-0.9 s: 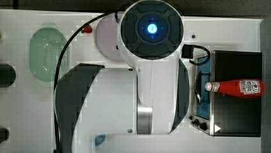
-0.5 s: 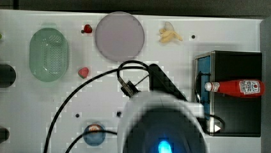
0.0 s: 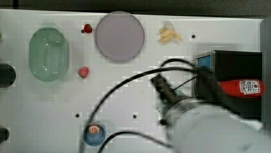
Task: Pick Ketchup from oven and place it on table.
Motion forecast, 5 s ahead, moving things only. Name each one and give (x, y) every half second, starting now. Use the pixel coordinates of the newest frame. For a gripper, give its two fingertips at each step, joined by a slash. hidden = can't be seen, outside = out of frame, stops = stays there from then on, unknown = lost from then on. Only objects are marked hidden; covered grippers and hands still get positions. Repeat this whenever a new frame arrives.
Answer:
red ketchup bottle: (238, 88) (238, 88) (238, 88) (238, 88) (238, 88) (237, 90) (244, 86) (248, 79) hidden hidden (125, 86)
gripper: (181, 115)/(162, 85) (221, 105)/(215, 78) (245, 110)/(244, 85) (252, 104)/(253, 81) (249, 100)/(252, 78) (242, 100)/(244, 84) (248, 99)/(250, 84) (266, 87)/(266, 67) (232, 73)/(226, 50) (147, 67)/(134, 51) (131, 85)/(120, 74)

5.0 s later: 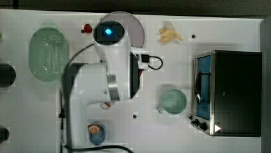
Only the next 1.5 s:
gripper: (130, 84)/(119, 73) (147, 95)/(138, 84) (150, 94)/(140, 81) (147, 86)/(135, 70)

